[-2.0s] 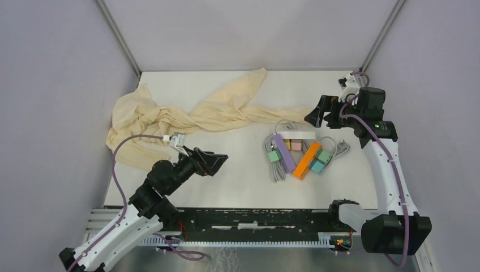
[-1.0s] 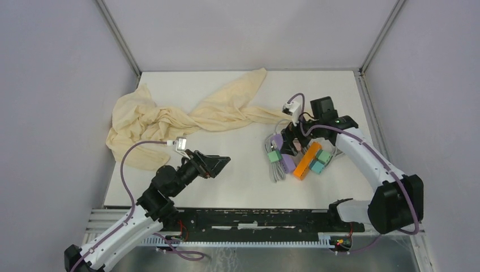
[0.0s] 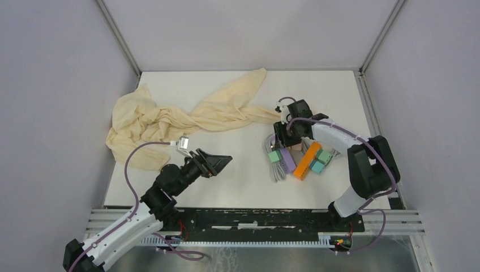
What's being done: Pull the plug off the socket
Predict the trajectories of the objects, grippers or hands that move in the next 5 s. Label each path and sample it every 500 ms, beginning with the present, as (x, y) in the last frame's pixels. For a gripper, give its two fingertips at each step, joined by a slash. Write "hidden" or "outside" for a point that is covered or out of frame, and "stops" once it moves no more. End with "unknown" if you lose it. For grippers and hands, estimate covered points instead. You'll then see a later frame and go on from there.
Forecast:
purple power strip: (284, 153) (283, 152) (276, 133) (260, 98) (239, 137) (239, 158) (240, 159) (241, 158) (242, 160) (243, 160) (234, 159)
green plug: (274, 156) (273, 154) (271, 131) (257, 96) (236, 135) (238, 158) (239, 159) (241, 157) (241, 160) (242, 161) (236, 158)
white power strip: hidden hidden (289, 132) (271, 123) (271, 123) hidden hidden hidden hidden hidden (271, 123)
pink plug: (296, 146) (295, 147) (293, 140) (277, 131) (277, 131) hidden hidden hidden hidden hidden (277, 131)
orange power strip with teal plugs: (310, 161) (310, 161) (304, 158) (299, 155) stops
robot's left gripper: (222, 158)/(231, 156) (223, 158)/(231, 157) (227, 159)/(234, 159) (226, 158)/(232, 159) (222, 156)/(228, 158) (218, 157)/(225, 155) (221, 155)/(228, 153) (223, 148)/(228, 146) (227, 144)/(231, 143) (230, 143)/(231, 143) (218, 145)/(220, 143)
robot's right gripper: (276, 148)/(284, 146) (274, 145)/(280, 143) (271, 123)/(275, 124) (260, 77)/(262, 79) (233, 128)/(236, 130) (232, 151)/(234, 151) (233, 151)/(234, 152) (234, 150)/(234, 150) (233, 153)/(233, 152) (233, 153)/(233, 153) (248, 139)/(251, 133)

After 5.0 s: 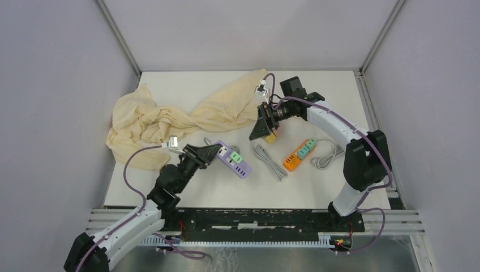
green plug: (235, 158) (234, 149) (234, 150) (235, 151) (235, 152) (235, 152) (235, 153) (239, 150) (253, 134) (292, 120) (330, 119)
robot's left gripper: (217, 145)/(219, 143) (213, 146)/(217, 142) (213, 147)/(217, 142) (216, 148)/(220, 143) (218, 150)/(222, 143) (219, 150)/(222, 146) (219, 150)/(222, 146) (218, 153)/(222, 149) (218, 153)/(221, 149) (222, 154)/(225, 152) (222, 154)/(225, 153)
robot's right gripper: (249, 138)/(253, 133) (242, 153)/(249, 138) (237, 159)/(245, 146) (237, 154)/(240, 148) (236, 156)/(239, 151) (236, 157)/(238, 153) (238, 156)/(240, 152) (238, 159)/(240, 154) (244, 152)/(246, 148) (306, 104)/(311, 104) (328, 120)/(332, 123)

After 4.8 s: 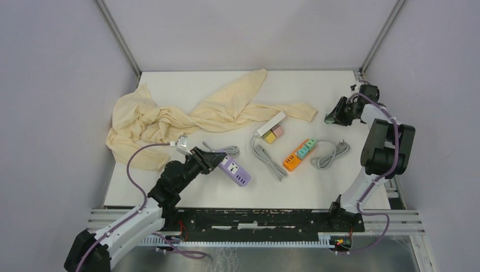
purple power strip: (233, 168) (234, 169) (236, 167) (238, 160) (236, 150) (243, 150) (246, 148) (254, 141) (282, 110) (314, 76) (333, 83)
robot's left gripper: (223, 154)/(225, 153) (223, 155)/(225, 153) (226, 154)/(229, 154) (227, 146)/(230, 145) (225, 137)/(228, 134) (229, 138)/(233, 135) (227, 141)/(233, 134) (222, 147)/(228, 142) (220, 154)/(225, 154) (217, 156)/(223, 157) (216, 158)/(222, 159)
robot's right gripper: (327, 118)/(331, 121) (325, 116)/(338, 124) (311, 102)/(326, 96) (266, 146)/(268, 127) (248, 163)/(252, 144) (239, 160)/(246, 145) (239, 158)/(243, 149) (251, 148)/(254, 141) (270, 124)/(274, 118) (308, 79)/(316, 75) (328, 88)/(338, 86)

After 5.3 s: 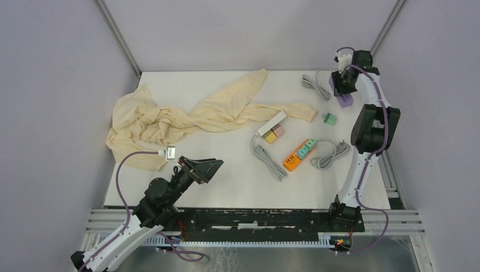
purple power strip: (341, 90) (341, 103) stops
white power strip: (271, 123) (271, 123) (271, 123) (271, 123) (271, 123) (271, 123) (271, 123) (271, 123) (271, 124) (264, 126) (251, 135)
pink plug: (277, 131) (277, 131) (277, 131) (277, 131) (277, 131) (277, 131) (277, 131) (277, 131) (277, 131) (271, 133) (257, 138)
yellow plug: (270, 137) (270, 137) (270, 137) (270, 137) (270, 137) (270, 137) (271, 137) (271, 137) (270, 137) (264, 140) (250, 147)
robot's left gripper: (216, 158)/(222, 159) (216, 159)/(223, 160) (219, 160)/(227, 160) (221, 158)/(231, 157) (232, 142)/(249, 146) (248, 130)/(262, 139) (251, 129)/(262, 139) (252, 130)/(261, 140) (256, 133)/(260, 137) (250, 137)/(254, 142) (236, 154)/(241, 156)
robot's right gripper: (336, 95)/(346, 92) (333, 109)/(348, 106) (326, 91)/(344, 87) (312, 92)/(323, 88) (306, 109)/(315, 104) (306, 108)/(314, 103) (306, 108)/(314, 104) (306, 108)/(314, 104) (305, 109)/(314, 105) (301, 112)/(309, 107) (283, 131)/(289, 119)

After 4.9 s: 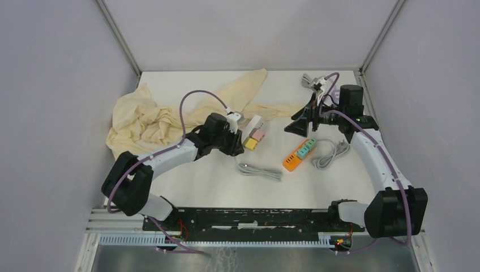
white power strip: (251, 130) (251, 147) (251, 149) (254, 152) (255, 154) (257, 155) stops
pink plug: (258, 135) (253, 144) (252, 146) (256, 148) hidden hidden (261, 153) (259, 151) (261, 150) (287, 123) (311, 118)
yellow plug: (251, 144) (247, 154) (246, 156) (249, 157) (250, 160) (252, 161) (251, 159) (246, 157) stops
robot's left gripper: (239, 148)/(244, 151) (240, 167)/(243, 167) (242, 168)/(245, 167) (245, 170)/(248, 168) (248, 171)/(250, 170) (246, 172)/(251, 169) (237, 160)/(245, 161) (222, 147)/(233, 155) (222, 146)/(233, 154) (215, 129)/(230, 136) (207, 146)/(224, 155)
robot's right gripper: (285, 128)/(291, 118) (277, 142)/(281, 125) (278, 161)/(274, 140) (270, 162)/(261, 141) (263, 155)/(257, 143) (262, 153)/(259, 146) (265, 154)/(262, 148) (263, 154)/(262, 148) (265, 153)/(265, 148) (288, 128)/(291, 124) (322, 117)/(327, 118)

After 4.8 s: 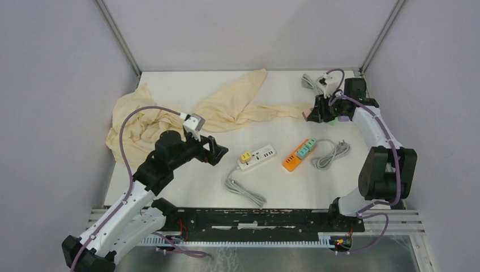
white power strip: (257, 158) (257, 158) (257, 158) (257, 158) (257, 158) (257, 158) (257, 158) (259, 159) (264, 159) stops
pink plug: (307, 116) (315, 122) (319, 125) (319, 125) (319, 125) hidden (319, 125) stops
robot's left gripper: (211, 139)/(227, 148) (205, 145)/(222, 153) (204, 145)/(222, 153) (209, 145)/(225, 155) (218, 152)/(230, 157) (219, 157)/(230, 160) (222, 159)/(233, 164) (227, 159)/(238, 172) (233, 160)/(243, 175) (243, 156)/(253, 171) (245, 156)/(254, 170)
robot's right gripper: (308, 118)/(313, 117) (321, 123)/(326, 124) (318, 123)/(328, 126) (318, 110)/(328, 108) (281, 143)/(282, 122) (255, 165)/(247, 146) (246, 161)/(241, 149) (246, 159)/(244, 154) (252, 157)/(250, 152) stops

